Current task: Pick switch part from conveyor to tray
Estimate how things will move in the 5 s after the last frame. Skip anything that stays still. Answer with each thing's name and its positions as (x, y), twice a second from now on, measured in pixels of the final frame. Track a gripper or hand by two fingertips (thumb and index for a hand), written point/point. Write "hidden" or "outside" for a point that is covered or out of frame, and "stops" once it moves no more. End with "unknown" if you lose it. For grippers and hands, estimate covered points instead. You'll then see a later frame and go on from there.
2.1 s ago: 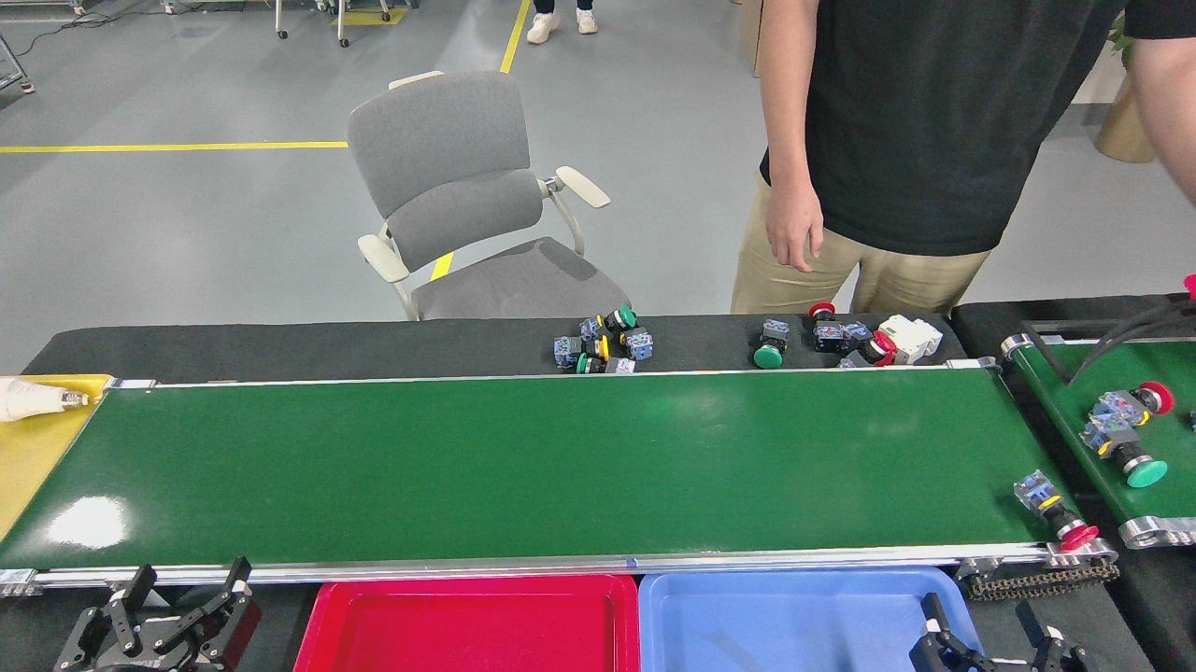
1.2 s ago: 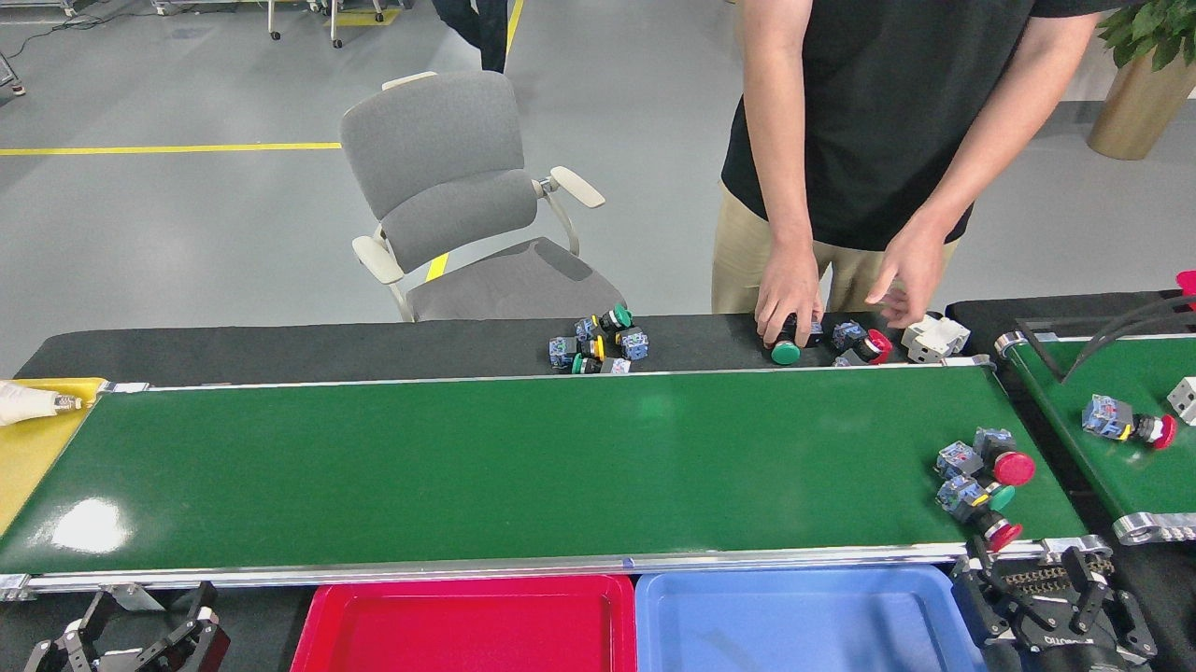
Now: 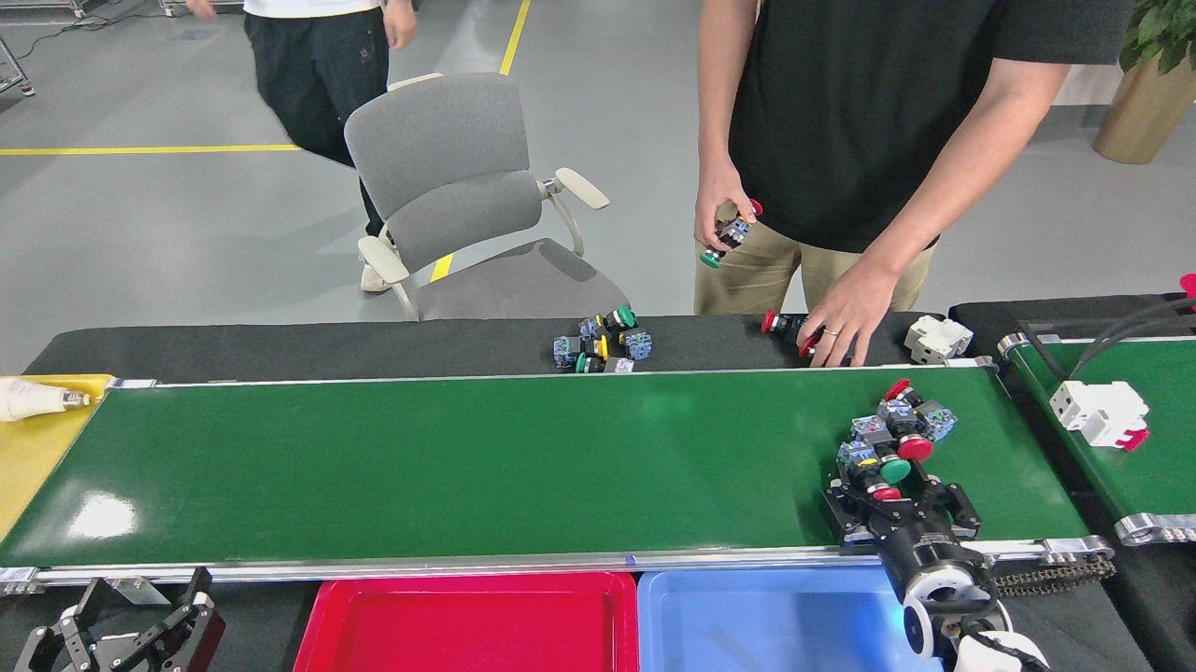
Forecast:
red push-button switch: (869, 472) (835, 449) (578, 614) hidden hidden hidden hidden hidden hidden hidden hidden
green push-button switch: (880, 448) (845, 418) (564, 567) (512, 605) (510, 605) (516, 603) (529, 599) (525, 601) (522, 602) (506, 606) (510, 604)
red push-button switch: (904, 427) (865, 420) (823, 427) (775, 427) (730, 428) (700, 431) (674, 431) (652, 424) hidden hidden hidden
red push-button switch: (921, 409) (882, 405) (846, 409) (800, 411) (754, 411) (728, 413) (704, 405) (663, 404) (619, 407) (560, 409) (525, 409)
white circuit breaker: (1099, 413) (1037, 425) (1002, 437) (955, 437) (909, 437) (881, 440) (856, 446) (811, 446) (766, 446) (704, 442) (666, 442)
white circuit breaker: (936, 338) (933, 338) (936, 338) (931, 338) (908, 286) hidden hidden hidden (1165, 399) (1088, 387) (1055, 397)
green push-button switch: (723, 241) (785, 251) (1168, 414) (1123, 420) (1013, 446) (973, 457) (947, 467) (900, 465) (853, 464) (789, 457) (753, 457)
red push-button switch: (740, 222) (800, 226) hidden (1194, 403) (1159, 415) (1122, 422) (1018, 446) (959, 442) (913, 441) (850, 433) (812, 433)
red push-button switch: (819, 336) (868, 292) hidden hidden hidden hidden (1192, 407) (1147, 414) (1086, 421) (960, 436) (924, 441)
red push-button switch: (787, 325) (790, 328) (794, 329) (789, 329) (783, 326) (772, 292) (871, 257) (932, 237) (937, 228) (933, 230) hidden
green push-button switch: (607, 323) (604, 323) (607, 323) (600, 323) (598, 323) (604, 323) (622, 323) (628, 326) (665, 330) (805, 298) (1069, 236)
yellow push-button switch: (581, 349) (578, 349) (581, 349) (574, 349) (572, 349) (577, 349) (596, 349) (601, 349) (638, 348) (786, 325) (1071, 286)
green push-button switch: (628, 343) (624, 343) (628, 343) (620, 343) (619, 343) (624, 343) (643, 343) (647, 344) (682, 343) (816, 308) (1058, 218)
human hand on the left: (753, 220)/(725, 250) (817, 217)/(789, 255) (1176, 342)/(1160, 387) (763, 228)/(746, 249) (807, 333)/(755, 339) (791, 287)/(760, 312) (885, 249)/(860, 284) (733, 297)/(701, 320) (699, 335)/(652, 360) (825, 294)/(803, 331) (1076, 213)/(1090, 265)
human hand on the right: (800, 340)/(815, 364) (853, 292)/(854, 311) outside (942, 265)/(955, 299) (899, 264)/(931, 316) (1182, 221)/(1188, 259) (982, 224)/(995, 282) (916, 246)/(929, 268) (927, 239)/(938, 258) (946, 235)/(953, 255) (1023, 212)/(1038, 236)
passer-by's hand: (389, 41)/(398, 49) (178, 89)/(196, 103) (6, 217)/(16, 230) outside outside outside outside outside outside outside outside
robot's left gripper: (112, 584)/(206, 576) (111, 584)/(205, 576) (111, 584)/(205, 576) (109, 594)/(205, 586) (110, 590)/(205, 582) (111, 582)/(206, 574) (131, 565)/(222, 559) (130, 566)/(222, 559) (204, 529)/(291, 535) (490, 444)/(566, 470) (502, 415)/(572, 436)
robot's right gripper: (880, 463)/(857, 464) (831, 433)/(829, 433) (596, 559)/(560, 643) (834, 545)/(764, 569) (921, 523)/(838, 525) (718, 444)/(646, 461) (686, 429)/(675, 431) (625, 503)/(596, 527) (660, 535)/(604, 599) (927, 561)/(843, 559) (792, 469)/(717, 478)

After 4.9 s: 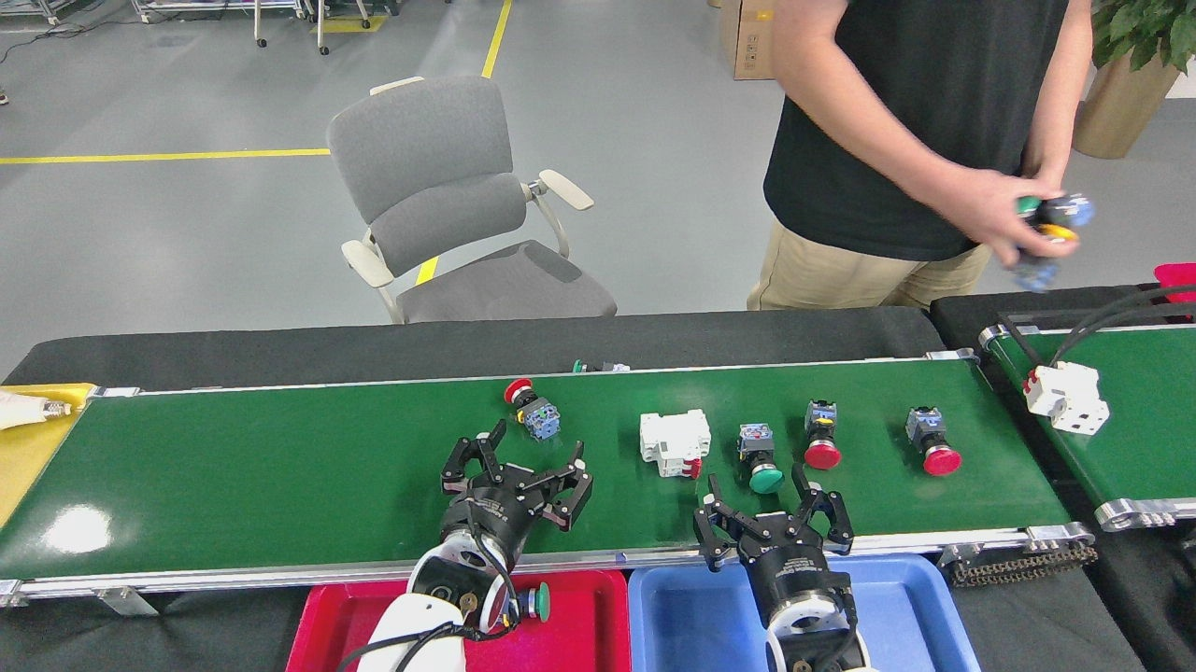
red push-button switch: (533, 409) (493, 410) (449, 412) (441, 483) (462, 603) (478, 670) (476, 670) (475, 670) hidden hidden hidden
white circuit breaker: (675, 442) (633, 442) (580, 445) (550, 448) (530, 448) (502, 448) (459, 446) (424, 445) (353, 456) (317, 460) (329, 473)
white circuit breaker: (1065, 396) (1016, 404) (963, 407) (944, 416) (932, 428) (909, 437) (867, 435) (827, 435) (757, 427) (705, 427) (664, 430)
green push-button switch: (759, 457) (731, 454) (598, 577) (575, 658) (588, 668) (598, 668) (596, 668) (595, 666) (577, 667) stops
red push-button switch: (820, 433) (779, 431) (724, 431) (697, 436) (677, 440) (651, 442) (607, 441) (569, 441) (501, 447) (448, 454) (411, 458)
red push-button switch: (933, 441) (891, 441) (837, 437) (810, 443) (791, 452) (760, 454) (715, 429) (680, 429) (623, 472) (572, 584) (546, 646)
red push-button switch: hidden (1037, 226) (974, 223) (1130, 260) hidden (1194, 411) (1160, 416) (1112, 423) (976, 450) (923, 445) (882, 446)
green push-button switch: (1054, 209) (1130, 344) (1082, 353) (1066, 363) (1024, 386) (955, 403) (914, 401) (876, 401) (804, 392) (753, 392) (714, 394)
yellow push-button switch: (1045, 256) (1175, 409) (1129, 422) (1092, 432) (1028, 452) (974, 465) (930, 463) (887, 461) (813, 452) (761, 450) (720, 452)
green push-button switch: (1058, 218) hidden (1190, 390) (1181, 403) (1163, 424) (1130, 439) (1003, 444) (943, 453) (867, 442) (816, 440) (774, 441)
green push-button switch: (602, 368) (602, 368) (586, 369) (594, 370) (617, 368) (633, 368) (930, 261) (1095, 259) (1179, 390) (1111, 384) (1058, 388)
human hand on the left: (1058, 192)/(1069, 248) (1147, 294)/(1174, 331) (836, 266)/(832, 282) (754, 270)/(744, 281) (710, 293)/(690, 304) (634, 365)/(608, 360) (929, 243)/(912, 273) (892, 269)/(879, 288) (756, 278)/(745, 289) (742, 277)/(731, 288) (744, 272)/(733, 284)
human hand on the right: (1024, 209)/(1037, 233) (1021, 224)/(1039, 245) (966, 229)/(974, 251) (1116, 241)/(1144, 268) (1063, 255)/(1079, 272) (1022, 252)/(1024, 260) (947, 241)/(949, 263) (1091, 249)/(1107, 271) (972, 263)/(984, 273) (938, 261)/(936, 280) (925, 255)/(918, 280)
robot's left gripper: (511, 427)/(582, 450) (472, 413)/(540, 424) (448, 414)/(468, 414) (437, 464)/(448, 469) (421, 597)/(482, 655) (254, 565)/(343, 569) (358, 493)/(434, 510) (376, 467)/(447, 480) (336, 473)/(409, 475) (298, 466)/(333, 462) (312, 479)/(330, 477)
robot's right gripper: (797, 472)/(720, 481) (751, 458)/(739, 460) (659, 527)/(598, 583) (739, 531)/(677, 580) (991, 585)/(906, 580) (787, 483)/(717, 508) (768, 442)/(700, 462) (684, 421)/(680, 423) (634, 464)/(610, 483) (588, 533)/(535, 606) (912, 549)/(828, 548)

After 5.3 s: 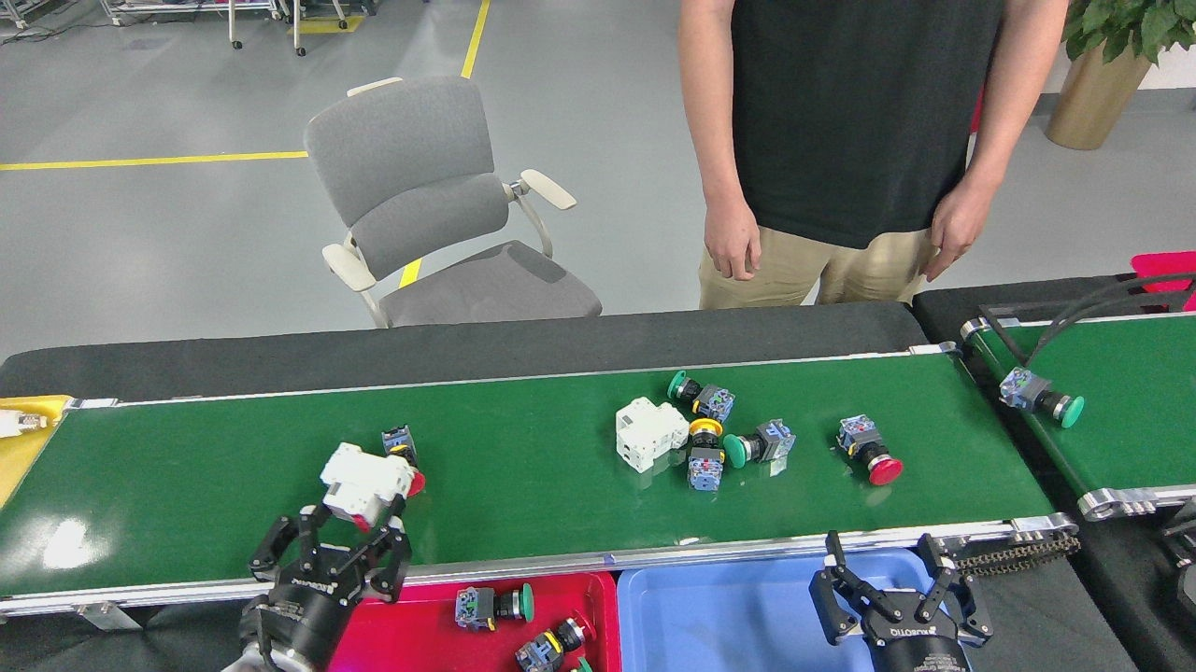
green push-button switch: (493, 607) (508, 602) (511, 601) (513, 600) (506, 602) (472, 612) (475, 610) (503, 600) (507, 600) (492, 607) (450, 623)
white circuit breaker: (366, 485) (665, 578) (717, 613) (737, 642) (729, 638) (696, 635) (698, 633) (723, 639) (728, 640) (715, 638) (677, 632)
white circuit breaker: (650, 433) (626, 435) (595, 436) (557, 438) (508, 442) (425, 455) (385, 457) (383, 446) (348, 446) (284, 460) (180, 497)
red push-button switch: (402, 459) (377, 457) (345, 456) (308, 456) (257, 462) (165, 490) (143, 486) (289, 488) (386, 588) (434, 665) (415, 670)
red push-button switch: (549, 646) (563, 644) (567, 644) (569, 643) (565, 642) (536, 644) (538, 641) (563, 639) (566, 643) (554, 646) (520, 647)
red push-button switch: (869, 450) (846, 457) (805, 468) (708, 518) (504, 663) (458, 670) (460, 670) (491, 667) (501, 669) (505, 670) hidden
green push-button switch: (701, 396) (680, 398) (650, 400) (616, 402) (569, 406) (487, 414) (450, 416) (450, 410) (417, 411) (357, 422) (258, 449)
yellow push-button switch: (705, 454) (680, 458) (646, 460) (607, 461) (558, 465) (476, 474) (436, 478) (430, 470) (394, 471) (330, 484) (232, 513)
green push-button switch: (759, 444) (734, 449) (701, 451) (663, 454) (614, 455) (532, 460) (492, 464) (486, 458) (451, 459) (389, 471) (292, 499)
green push-button switch: (1041, 398) (970, 455) (940, 460) (903, 463) (855, 464) (770, 452) (731, 455) (730, 459) (626, 547) (527, 627) (479, 655)
human hand on the left: (755, 267)/(746, 280) (765, 259)/(753, 269) (737, 202)/(725, 208) (672, 132)/(659, 133) (710, 181)/(696, 186) (723, 234)/(712, 246) (679, 226)/(670, 235) (733, 228)/(722, 239) (684, 219)/(673, 229) (618, 209)/(607, 218) (560, 191)/(551, 199)
human hand on the right: (933, 250)/(927, 276) (951, 261)/(954, 273) (978, 224)/(989, 230) (1018, 156)/(1034, 158) (972, 205)/(988, 208) (871, 245)/(880, 254) (907, 245)/(913, 255) (923, 266)/(927, 277) (889, 251)/(894, 261) (825, 232)/(831, 241) (737, 220)/(744, 229)
robot's left gripper: (368, 495)/(384, 498) (664, 586)/(699, 627) (603, 554)/(672, 611) (190, 554)/(282, 547) (209, 497)/(290, 496) (135, 508)/(219, 491) (149, 495)/(167, 489) (280, 479)/(312, 483) (373, 603)/(438, 647) (209, 588)/(296, 590) (179, 562)/(264, 567)
robot's right gripper: (922, 538)/(837, 536) (901, 473)/(824, 472) (855, 465)/(853, 465) (713, 517)/(696, 534) (620, 547)/(575, 622) (908, 536)/(827, 540) (787, 454)/(715, 470) (730, 455)/(720, 457) (666, 489)/(629, 528) (601, 533)/(559, 614) (930, 513)/(851, 519)

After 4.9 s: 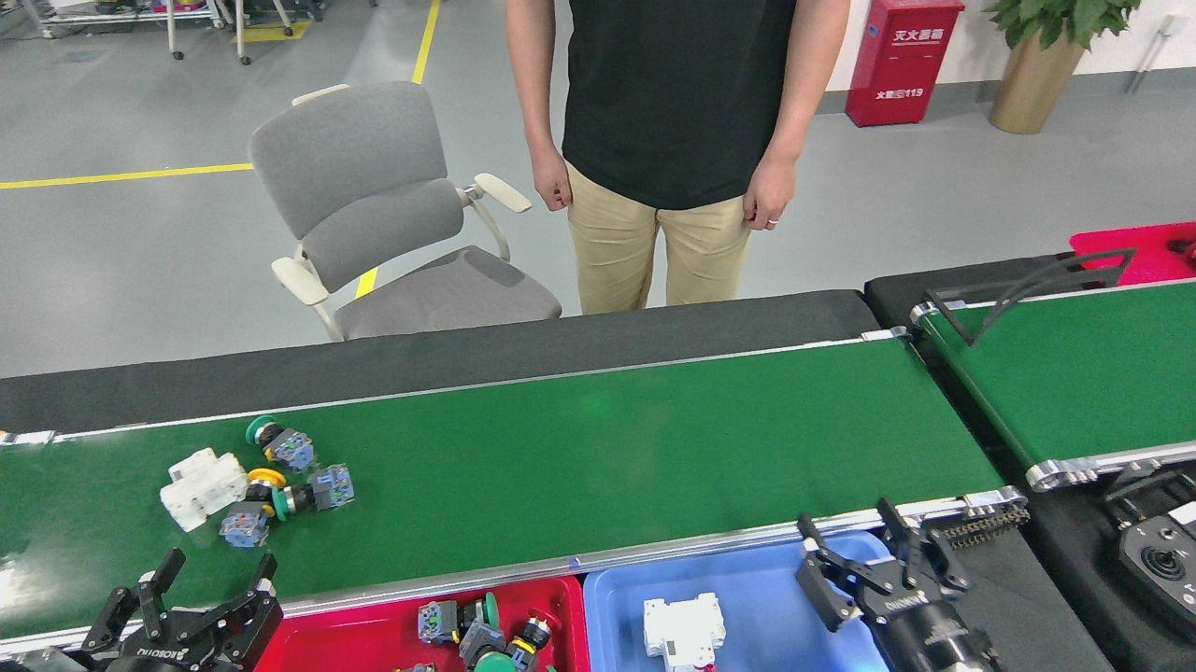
green push-button switch: (458, 620) (431, 631) (426, 631) (420, 634) (421, 639) (424, 640) (420, 642) (401, 651) (400, 651) (401, 650) (421, 642)
white circuit breaker: (684, 633) (660, 629) (652, 625) (647, 623) (650, 627) (654, 629) (651, 629) (633, 629) (631, 629) (632, 628) (652, 630)
white circuit breaker: (204, 487) (122, 521) (64, 540) (16, 556) hidden hidden hidden hidden hidden hidden hidden
red push-button switch: (527, 646) (502, 650) (495, 649) (491, 650) (493, 654) (497, 655) (494, 656) (478, 661) (478, 660) (478, 659) (495, 655)
green push-button switch: (280, 442) (202, 467) (150, 480) (92, 497) (43, 510) (12, 518) (0, 528) hidden hidden hidden hidden
yellow push-button switch: (252, 508) (180, 525) (133, 532) (140, 539) (242, 595) (344, 665) (340, 666) (321, 670) (321, 670) (322, 670) (343, 665)
green push-button switch: (314, 491) (238, 517) (192, 522) (203, 526) (243, 536) (252, 548) (194, 565) (111, 598) (61, 610) (54, 613) (227, 639)
green push-button switch: (486, 653) (463, 659) (457, 659) (451, 659) (453, 663) (456, 665) (452, 666) (435, 670) (435, 670) (436, 670) (454, 665)
human hand on the left: (568, 200)/(559, 209) (540, 168)/(530, 176) (525, 178)/(513, 188) (498, 207)/(487, 217) (498, 216)/(487, 226) (509, 212)/(498, 221) (510, 218)/(498, 227) (490, 224)/(478, 234) (490, 226)/(478, 235) (494, 225)/(483, 234) (524, 220)/(514, 229)
human hand on the right: (746, 220)/(753, 230) (717, 218)/(721, 228) (701, 224)/(705, 235) (686, 233)/(690, 245) (696, 237)/(700, 248) (708, 245)/(712, 254) (694, 244)/(700, 253) (671, 239)/(676, 248) (671, 237)/(676, 246) (675, 235)/(680, 245) (705, 236)/(710, 246)
robot's left gripper: (185, 555)/(271, 561) (139, 550)/(225, 545) (106, 553)/(186, 537) (114, 548)/(135, 543) (229, 636)/(302, 656) outside outside (53, 660)/(156, 627) outside/(98, 587) (23, 599)/(61, 584) (208, 638)/(273, 640)
robot's right gripper: (872, 501)/(799, 518) (953, 511)/(871, 513) (934, 512)/(855, 520) (898, 493)/(823, 510) (885, 494)/(811, 513) (884, 485)/(811, 504) (869, 490)/(796, 509) (839, 486)/(768, 509) stops

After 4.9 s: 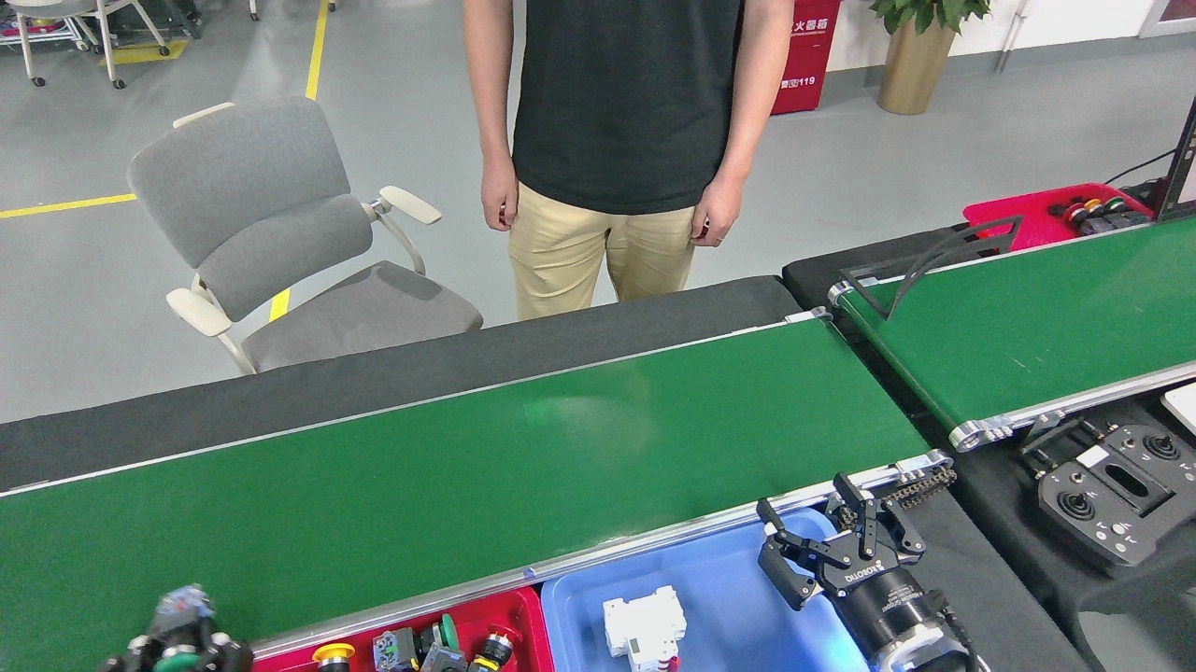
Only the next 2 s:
green push-button switch: (413, 646) (441, 632) (448, 629) (469, 621) (491, 612)
white circuit breaker: (645, 629) (669, 632) (677, 633) (697, 637) (720, 642)
red push-button switch: (488, 657) (512, 651) (519, 650) (537, 646) (557, 644)
yellow push-button switch: (335, 668) (368, 656) (382, 653) (401, 645) (422, 635)
green push-button switch: (181, 631) (323, 657) (316, 654) (338, 640) (363, 623)
green push-button switch: (447, 668) (472, 658) (479, 656) (499, 651) (521, 648)
human hand on the left: (512, 220)/(503, 230) (553, 218)/(543, 228) (563, 218)/(554, 228) (583, 218)/(573, 228) (600, 218)/(589, 228)
human hand on the right: (693, 235)/(699, 245) (733, 240)/(738, 249) (743, 243)/(749, 253) (768, 255)/(774, 266) (794, 271)/(800, 282)
robot's left gripper: (168, 612)/(199, 608) (242, 659)/(324, 669) outside (120, 598)/(217, 593) (104, 602)/(201, 597)
robot's right gripper: (837, 480)/(766, 504) (873, 474)/(799, 493) (873, 476)/(799, 494) (947, 553)/(864, 566) (969, 560)/(885, 570)

